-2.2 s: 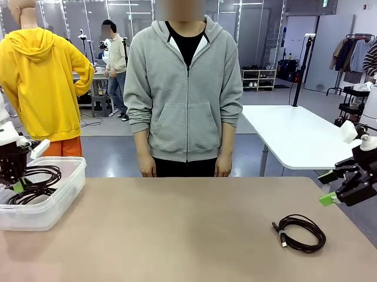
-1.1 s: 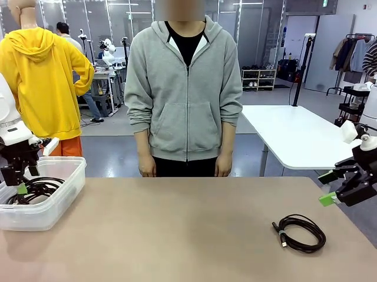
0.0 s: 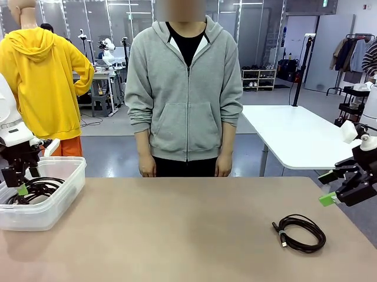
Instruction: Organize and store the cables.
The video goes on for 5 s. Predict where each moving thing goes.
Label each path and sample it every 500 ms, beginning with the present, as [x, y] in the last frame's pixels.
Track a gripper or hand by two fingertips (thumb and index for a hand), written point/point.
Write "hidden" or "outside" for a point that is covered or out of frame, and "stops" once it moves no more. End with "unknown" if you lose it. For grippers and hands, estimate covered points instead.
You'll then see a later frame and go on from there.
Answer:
coiled black cable: [301, 234] [301, 234] [301, 234] [301, 234] [301, 234] [301, 234] [301, 234] [301, 234] [301, 234] [301, 233] [302, 225]
robot's left gripper: [24, 194]/[37, 178] [24, 194]/[37, 178] [28, 187]/[40, 170] [20, 190]/[26, 172] [15, 201]/[10, 183] stops
robot's right gripper: [321, 183]/[322, 202] [321, 183]/[322, 202] [320, 179]/[319, 197] [315, 188]/[305, 202] [307, 195]/[291, 204] [298, 212]/[273, 217] [298, 228]/[270, 229] [297, 236]/[269, 237] [291, 236]/[271, 237] [282, 237]/[279, 237] [284, 233]/[279, 233]

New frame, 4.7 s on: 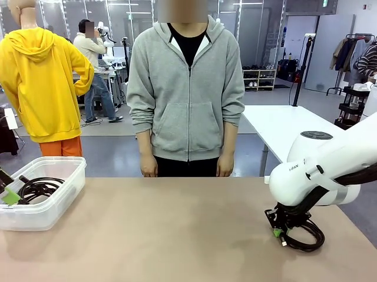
coiled black cable: [301, 233] [302, 220] [305, 218] [288, 214] [252, 208] [203, 202] [188, 210] [183, 218] [182, 221] stops
hand on the left: [157, 176]/[152, 178] [157, 176]/[152, 178] [157, 176]/[152, 178] [156, 176]/[152, 178] [155, 176]/[151, 178] [154, 176]/[150, 178] [151, 176]/[147, 178] [148, 175]/[143, 178] [147, 175]/[143, 178] [148, 176]/[144, 178] [152, 176]/[148, 178]
robot's left gripper: [15, 202]/[11, 184] [15, 202]/[11, 184] [15, 202]/[11, 184] [15, 202]/[11, 184] [15, 202]/[11, 184] [15, 201]/[11, 184] [15, 201]/[11, 184] [15, 201]/[11, 184] [15, 201]/[11, 184] [34, 205]/[29, 186] [92, 191]/[80, 175]
robot's right gripper: [282, 236]/[280, 236] [284, 224]/[279, 224] [286, 220]/[281, 220] [282, 220]/[277, 220] [231, 204]/[226, 204] [189, 206]/[184, 207] [171, 217]/[166, 217] [175, 215]/[157, 216] [182, 209]/[157, 210] [207, 179]/[182, 182] [251, 164]/[230, 167]

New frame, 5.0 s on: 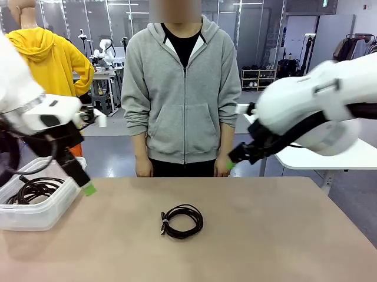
coiled black cable: [182, 221] [182, 221] [182, 221] [182, 221] [182, 221] [182, 221] [182, 221] [182, 221] [179, 217] [177, 212] [174, 207]
robot's left gripper: [92, 191]/[80, 175] [138, 191]/[120, 178] [165, 195]/[145, 184] [177, 195]/[157, 184] [175, 200]/[154, 192] [177, 212]/[154, 208] [178, 215]/[153, 215] [174, 220]/[154, 220] [168, 221]/[156, 221] [164, 221]/[159, 221] [161, 208]/[156, 208]
robot's right gripper: [251, 164]/[230, 167] [298, 169]/[281, 173] [335, 166]/[320, 171] [339, 167]/[325, 172] stops

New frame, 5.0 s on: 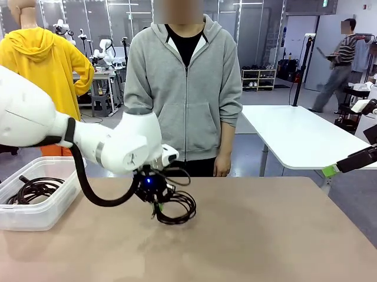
coiled black cable: [174, 207] [162, 189] [114, 174] [63, 168] [44, 167] [44, 170] [41, 175] [43, 182] [43, 187] stops
robot's left gripper: [161, 208]/[156, 208] [148, 188]/[143, 188] [105, 174]/[101, 174] [41, 166]/[37, 166] [35, 164]/[31, 163] [35, 165]/[31, 164] [30, 172]/[26, 171] [37, 179]/[24, 176] [36, 177]/[16, 171] stops

